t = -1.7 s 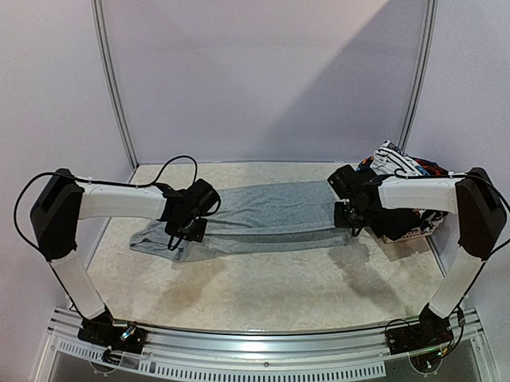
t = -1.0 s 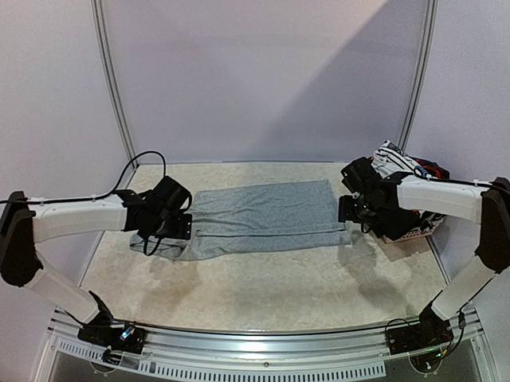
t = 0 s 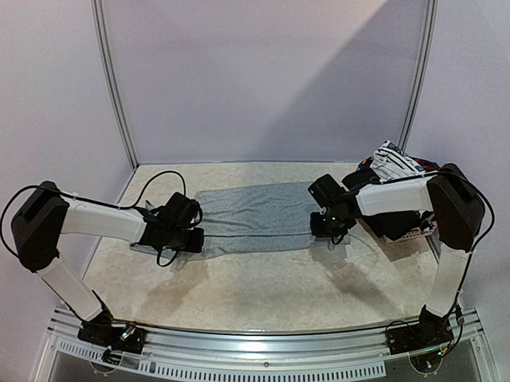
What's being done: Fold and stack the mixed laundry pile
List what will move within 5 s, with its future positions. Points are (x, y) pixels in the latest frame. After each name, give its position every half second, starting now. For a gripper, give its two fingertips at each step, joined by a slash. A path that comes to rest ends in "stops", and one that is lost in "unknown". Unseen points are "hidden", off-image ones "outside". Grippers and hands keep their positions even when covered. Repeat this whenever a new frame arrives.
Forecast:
grey tank top: (250, 220) (250, 220) (250, 220) (250, 220) (250, 220) (250, 220) (250, 221) (250, 232) (252, 243) stops
robot's left gripper: (193, 241)/(203, 242) (193, 243)/(201, 245) (192, 247)/(199, 248) (191, 247)/(199, 248) (179, 246)/(196, 247) (173, 256)/(193, 257) (183, 253)/(184, 253) (171, 259)/(171, 259) (158, 265)/(178, 268) (166, 212)/(191, 214) (187, 199)/(204, 200)
robot's right gripper: (317, 232)/(323, 232) (318, 231)/(324, 231) (318, 224)/(323, 224) (313, 211)/(319, 211) (331, 217)/(348, 217) (341, 230)/(356, 232) (342, 232)/(343, 232) (354, 251)/(355, 251) (356, 267)/(370, 268) (348, 222)/(375, 223) (343, 224)/(369, 223)

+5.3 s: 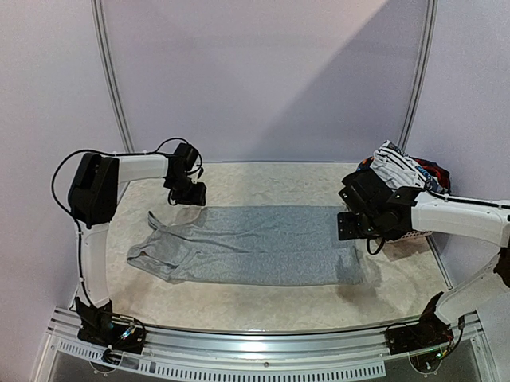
robot's left gripper: (192, 203)/(205, 204) (200, 206)/(208, 207) (200, 203)/(209, 203) (201, 203)/(209, 203) (207, 208)/(207, 208) (204, 208)/(204, 208) (200, 207)/(200, 207) (198, 207)/(198, 207) stops
robot's right gripper: (341, 227)/(368, 226) (340, 230)/(366, 228) (339, 229)/(365, 227) (339, 229)/(364, 227) (339, 229)/(364, 227) (334, 206)/(355, 209) (329, 203)/(342, 205) (333, 203)/(343, 204) (332, 201)/(342, 202) (331, 198)/(342, 199) (331, 194)/(341, 195)

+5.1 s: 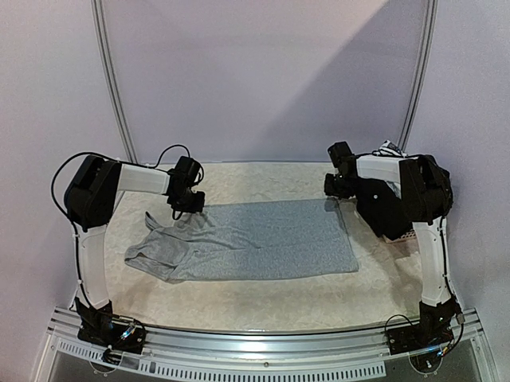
grey tank top: (249, 241) (249, 241) (249, 241) (248, 240) (248, 242) (248, 244) (246, 247) stops
robot's left gripper: (194, 208)/(194, 208) (194, 208)/(194, 208) (197, 200)/(197, 200) (197, 196)/(197, 196) (192, 204)/(192, 204) (192, 209)/(192, 209) (191, 214)/(191, 214) (189, 222)/(189, 222) (171, 231)/(188, 233) (172, 226)/(184, 226) (192, 228)/(201, 228)
robot's right gripper: (329, 192)/(339, 194) (333, 194)/(334, 194) (334, 195)/(334, 195) (338, 188)/(338, 188) (340, 201)/(340, 201) (345, 203)/(345, 203) (349, 211)/(349, 211) (350, 218)/(350, 218) (349, 223)/(355, 225) (331, 210)/(337, 210) (327, 229)/(332, 229)

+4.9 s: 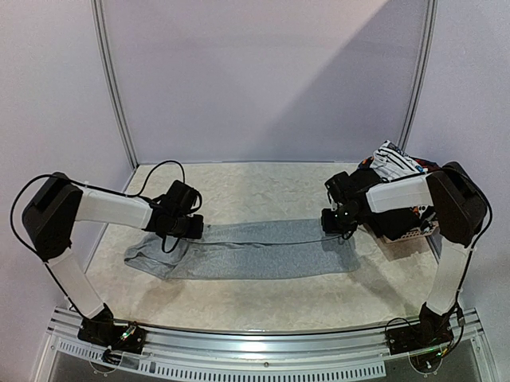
grey tank top: (244, 250) (241, 246) (224, 244) (225, 252) stops
robot's left gripper: (191, 228)/(200, 229) (193, 218)/(200, 218) (194, 196)/(200, 196) (173, 176)/(188, 174) (160, 198)/(169, 194) (174, 185)/(181, 181) (191, 179)/(199, 174) (171, 153)/(184, 147) (167, 210)/(177, 206) (181, 210)/(189, 208) (206, 193)/(213, 192)
robot's right gripper: (326, 227)/(331, 228) (326, 236)/(331, 236) (283, 267)/(289, 267) (276, 246)/(286, 243) (243, 248)/(249, 245) (258, 253)/(263, 252) (248, 263)/(255, 262) (245, 204)/(261, 200) (252, 236)/(264, 232) (261, 250)/(269, 247) (263, 259)/(268, 259)

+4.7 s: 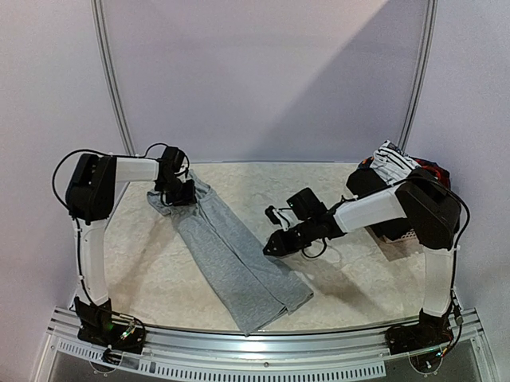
robot's left gripper: (189, 204)/(196, 202) (214, 191)/(221, 191) (192, 188)/(207, 189) (166, 203)/(188, 205) (177, 241)/(197, 245) (190, 271)/(208, 278) (192, 296)/(207, 304) (194, 317)/(208, 325) (199, 328)/(210, 334) (207, 330)/(210, 332) (207, 331)/(209, 332)
robot's right gripper: (265, 253)/(270, 252) (252, 272)/(257, 272) (258, 271)/(269, 269) (264, 265)/(275, 262) (255, 263)/(264, 261) (253, 261)/(253, 261) (260, 252)/(262, 252) (273, 259)/(288, 255) (283, 293)/(298, 286) (282, 316)/(294, 310) (275, 318)/(287, 312)

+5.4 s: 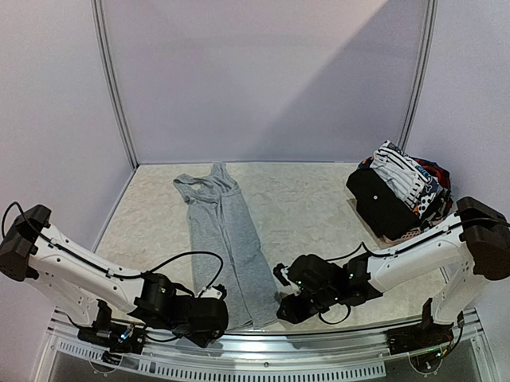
grey tank top: (228, 252) (231, 252) (229, 244) (226, 234) (223, 225) stops
robot's left gripper: (208, 331)/(209, 331) (218, 327)/(219, 328) (221, 317)/(222, 318) (213, 283)/(214, 283) (199, 250)/(200, 251) (196, 234)/(197, 235) (196, 233)/(197, 233) (196, 236)/(196, 237) (187, 232)/(202, 236) (185, 220)/(201, 223) (183, 257)/(199, 261)
robot's right gripper: (278, 317)/(283, 314) (288, 313)/(288, 313) (291, 294)/(291, 294) (274, 251)/(275, 251) (259, 217)/(260, 217) (256, 212)/(257, 212) (253, 212)/(253, 212) (252, 216)/(253, 216) (244, 211)/(256, 208) (258, 215)/(275, 210) (263, 244)/(274, 242)

